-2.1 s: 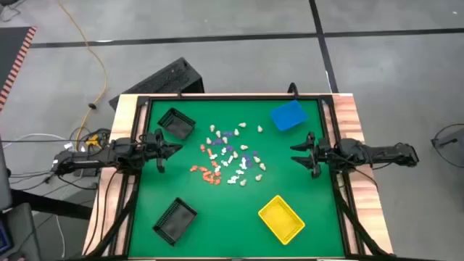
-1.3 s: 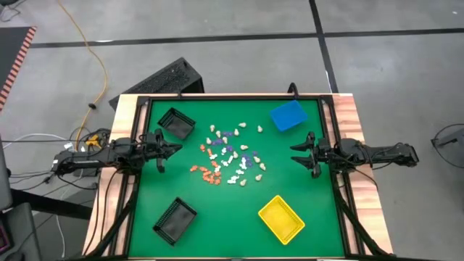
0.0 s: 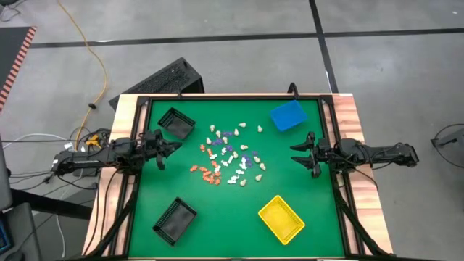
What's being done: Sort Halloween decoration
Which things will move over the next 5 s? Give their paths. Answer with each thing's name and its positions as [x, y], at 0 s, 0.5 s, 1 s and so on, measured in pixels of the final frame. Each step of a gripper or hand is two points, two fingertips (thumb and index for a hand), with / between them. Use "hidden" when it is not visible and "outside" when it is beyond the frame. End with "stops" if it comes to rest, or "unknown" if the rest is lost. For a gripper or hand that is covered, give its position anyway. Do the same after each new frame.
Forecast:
robot's left gripper: [182, 144]/[182, 144] [181, 142]/[181, 142] [179, 135]/[179, 135] [179, 135]/[179, 135] [170, 125]/[169, 126] [157, 103]/[157, 107] [167, 104]/[170, 109] stops
robot's right gripper: [288, 157]/[288, 148] [289, 156]/[288, 146] [290, 154]/[288, 147] [289, 150]/[289, 144] [298, 137]/[296, 131] [291, 120]/[295, 111] [259, 114]/[263, 105] [244, 120]/[246, 111] [240, 128]/[242, 120] [242, 127]/[244, 121] [243, 127]/[245, 123]

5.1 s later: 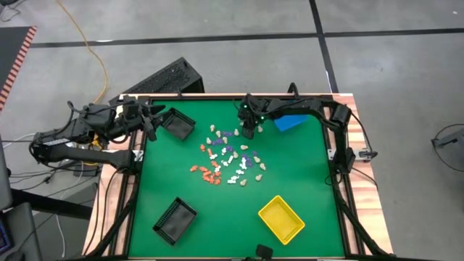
cream ghost figurine: [242, 124] [250, 108] [267, 113] [283, 118] [293, 120] hidden hidden hidden hidden [293, 120] [293, 120]
robot's right gripper: [243, 126]/[245, 123] [252, 110]/[254, 106] [284, 112]/[287, 109] [285, 115]/[293, 110] [257, 128]/[262, 120] [255, 132]/[262, 127] [256, 132]/[264, 127] [257, 133]/[262, 130] [255, 132]/[258, 129] [268, 119]/[272, 116] [287, 118]/[291, 115]

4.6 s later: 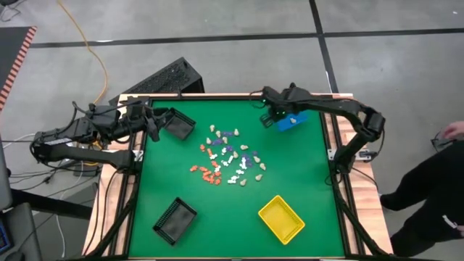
robot's left gripper: [168, 108]/[172, 113] [170, 109]/[175, 113] [171, 109]/[175, 113] [166, 97]/[168, 104] [171, 104]/[174, 111] [171, 106]/[174, 112] [172, 106]/[175, 113] [172, 107]/[175, 114] [172, 109]/[175, 115] stops
robot's right gripper: [275, 116]/[279, 113] [286, 118]/[291, 115] [273, 116]/[281, 111] [247, 122]/[252, 115] [232, 144]/[235, 136] [234, 135]/[240, 128] [235, 129]/[241, 123] [234, 132]/[240, 126] [236, 135]/[240, 131] [233, 133]/[235, 128] [242, 140]/[244, 130]

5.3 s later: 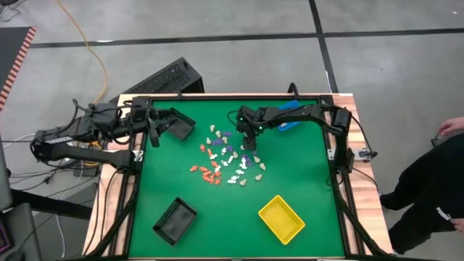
human hand: [442, 133]/[438, 131] [442, 134]/[436, 133] [442, 136]/[437, 134] [443, 136]/[438, 135] [444, 145]/[439, 142] [447, 192]/[443, 187] [451, 244]/[448, 239] outside outside outside outside
robot's right gripper: [245, 141]/[247, 131] [246, 139]/[247, 135] [246, 130]/[247, 128] [272, 114]/[272, 114] [282, 117]/[286, 114] [246, 138]/[249, 131] [242, 148]/[244, 141] [241, 151]/[243, 143] [242, 149]/[244, 145] [244, 143]/[246, 139] [272, 116]/[275, 112]

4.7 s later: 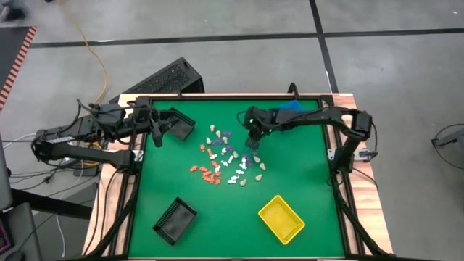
cream ghost figurine: [225, 140] [225, 140] [225, 140] [225, 140] [225, 140] hidden hidden hidden hidden [225, 133] [225, 130]
robot's left gripper: [175, 112]/[178, 118] [175, 112]/[178, 118] [175, 111]/[178, 117] [182, 112]/[186, 118] [182, 112]/[187, 118] [182, 112]/[187, 118] [183, 113]/[187, 119] stops
robot's right gripper: [250, 132]/[253, 128] [281, 111]/[285, 108] [279, 116]/[285, 111] [239, 126]/[243, 119] [225, 140]/[230, 133] [222, 140]/[227, 134] [222, 140]/[227, 134] [223, 139]/[228, 133] [224, 139]/[229, 134] [228, 138]/[229, 137] [228, 136]/[228, 136]

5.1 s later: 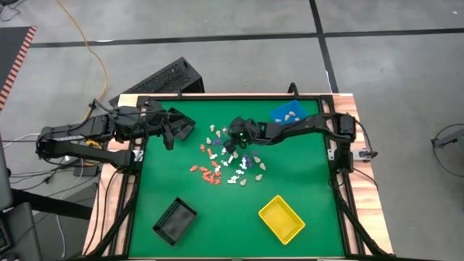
robot's left gripper: [183, 116]/[187, 123] [182, 114]/[187, 121] [182, 113]/[186, 120] [181, 114]/[185, 121] [181, 115]/[185, 121] [181, 115]/[185, 122] [181, 115]/[185, 122] [179, 114]/[183, 121] [173, 112]/[178, 118] stops
robot's right gripper: [230, 133]/[230, 133] [248, 120]/[250, 118] [218, 130]/[224, 124] [218, 129]/[224, 123] [223, 129]/[229, 125] [227, 128]/[228, 128] [221, 124]/[226, 120] [220, 123]/[228, 119] [221, 123]/[229, 120] stops

